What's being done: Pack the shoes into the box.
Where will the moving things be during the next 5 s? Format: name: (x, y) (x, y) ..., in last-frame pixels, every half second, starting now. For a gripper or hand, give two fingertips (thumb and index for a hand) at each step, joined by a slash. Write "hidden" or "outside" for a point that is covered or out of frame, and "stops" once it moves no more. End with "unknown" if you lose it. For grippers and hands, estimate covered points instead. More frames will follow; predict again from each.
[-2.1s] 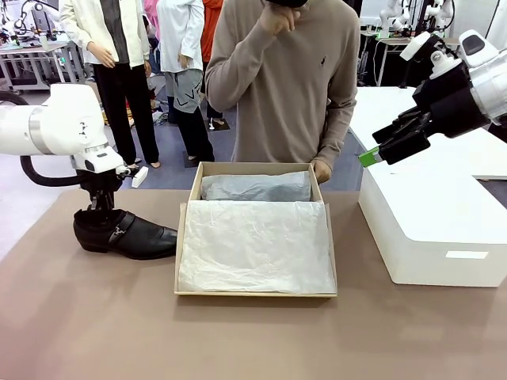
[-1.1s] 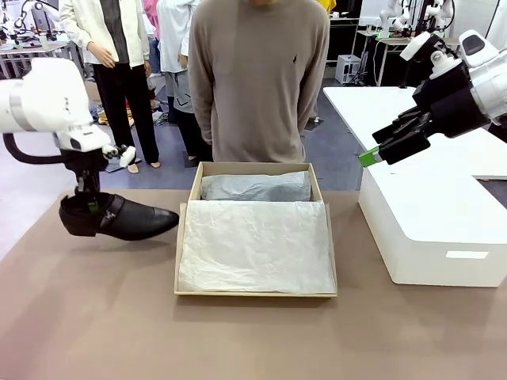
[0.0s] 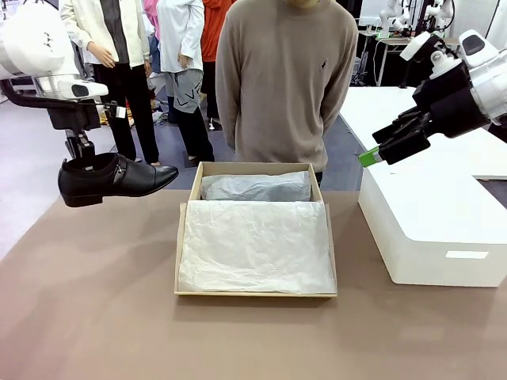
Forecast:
black leather shoe: (116, 180) (118, 177) (138, 164) (164, 158) (166, 158) (172, 156) (200, 152) (206, 154) (207, 155) (222, 155) (243, 158)
robot's left gripper: (91, 181)/(90, 180) (92, 180)/(91, 180) (116, 165)/(115, 165) (152, 161)/(150, 161) (147, 164)/(146, 165) (163, 160)/(162, 161) (198, 157)/(197, 158) (203, 159)/(201, 160) (203, 160)/(202, 161) (231, 158)/(230, 159) (263, 166)/(262, 167)

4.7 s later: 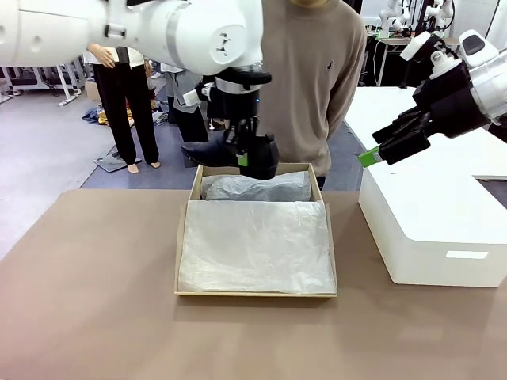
black leather shoe: (233, 155) (250, 159) (251, 162) (256, 168) (257, 173) (258, 179) (262, 184) (263, 187) (263, 196) (261, 208) (261, 208)
white tissue paper: (257, 246) (257, 246) (257, 246) (257, 246) (257, 246) (257, 246) (257, 246) (257, 246) (256, 241) (254, 234) (254, 234)
robot's left gripper: (246, 161)/(246, 162) (266, 166)/(266, 167) (266, 168)/(266, 169) (277, 176)/(276, 177) (277, 179)/(277, 180) (281, 185)/(281, 186) (286, 191)/(286, 192) (287, 196)/(287, 197) (288, 193)/(288, 198) (286, 169)/(287, 185) (284, 158)/(286, 178)

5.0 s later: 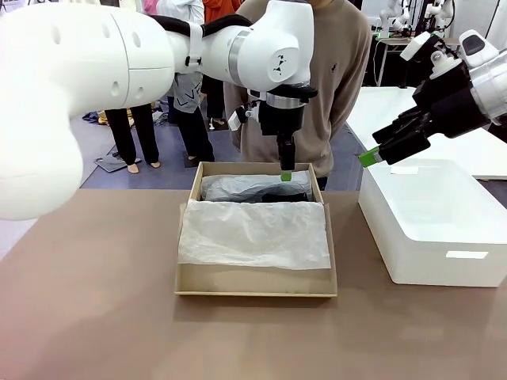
white tissue paper: (254, 234) (254, 234) (254, 234) (254, 234) (254, 234) (254, 234) (254, 234) (254, 234) (254, 234) (253, 236) (255, 208)
hand on the right: outside outside outside (322, 169)/(327, 176) (298, 167)/(301, 175) (274, 183)/(276, 191) (269, 194)/(273, 202) (266, 200)/(271, 209) (270, 205)/(276, 215) (257, 241)/(271, 272) (260, 198)/(269, 209)
robot's left gripper: (284, 158)/(286, 178) (286, 158)/(287, 178) (286, 155)/(285, 175) (260, 134)/(240, 150) (240, 127)/(203, 138) (237, 130)/(200, 139) (238, 129)/(201, 139) (215, 126)/(188, 129) (176, 130)/(169, 129) (161, 139)/(161, 139) (161, 139)/(161, 139)

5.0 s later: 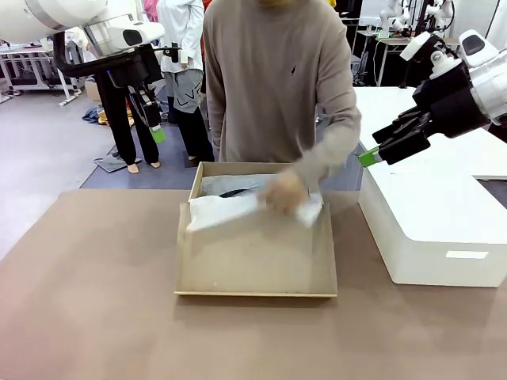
white tissue paper: (255, 208) (256, 181) (255, 187) stops
hand on the left: outside (227, 131)/(223, 142) (230, 164)/(222, 170) (225, 175)/(217, 179) (236, 181)/(226, 184) (237, 172)/(225, 175) (235, 165)/(226, 170) (233, 163)/(227, 169) (230, 164)/(224, 171) outside outside
hand on the right: (260, 198)/(269, 209) (261, 163)/(258, 172) (258, 149)/(264, 176) (260, 149)/(266, 178) (255, 147)/(261, 177) (259, 147)/(269, 177) (297, 165)/(303, 183) (324, 180)/(326, 188) (320, 181)/(323, 189) outside outside
robot's left gripper: (161, 139)/(161, 139) (163, 156)/(163, 156) (141, 170)/(141, 170) (145, 176)/(145, 176) (149, 176)/(149, 176) (149, 177)/(149, 177) (151, 184)/(151, 184) (152, 195)/(152, 195) (154, 201)/(154, 201) (154, 202)/(154, 202) (161, 210)/(161, 210)

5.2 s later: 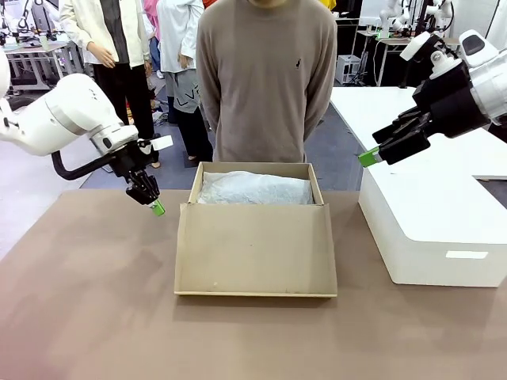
cardboard shoebox with hinged lid: (256, 230) (256, 230) (256, 230) (256, 230) (256, 230) (256, 230) (256, 230) (256, 228) (256, 220) (258, 206) (258, 188)
robot's left gripper: (162, 213)/(162, 213) (169, 220)/(169, 220) (172, 227)/(172, 227) (178, 231)/(178, 231) (183, 235)/(183, 235) (188, 240)/(188, 240) (189, 244)/(189, 244) (189, 245)/(189, 245) (189, 236)/(189, 236) (189, 218)/(189, 218) (190, 194)/(190, 194)

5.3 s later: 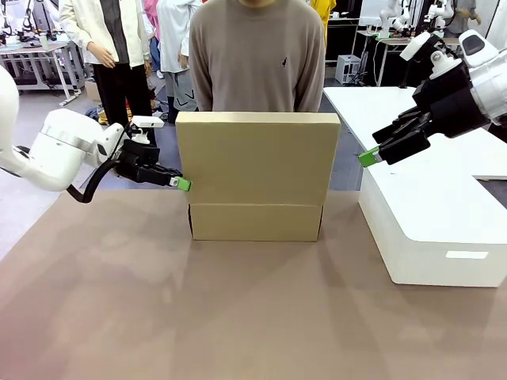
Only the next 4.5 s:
cardboard shoebox with hinged lid: (257, 177) (256, 196) stops
robot's left gripper: (191, 186)/(191, 186) (196, 174)/(196, 174) (191, 172)/(191, 172) (193, 169)/(193, 169) (193, 169)/(193, 169) (179, 154)/(179, 150) (167, 155)/(164, 148) (151, 161)/(143, 152) (150, 166)/(141, 156) (150, 166)/(141, 157)
robot's right gripper: (374, 141)/(361, 161) (374, 141)/(361, 160) (374, 141)/(361, 160) (374, 141)/(361, 160) (372, 139)/(359, 159) (333, 127)/(321, 142) (303, 129)/(298, 135) (282, 138)/(282, 138) (282, 142)/(282, 143) (281, 143)/(280, 143)

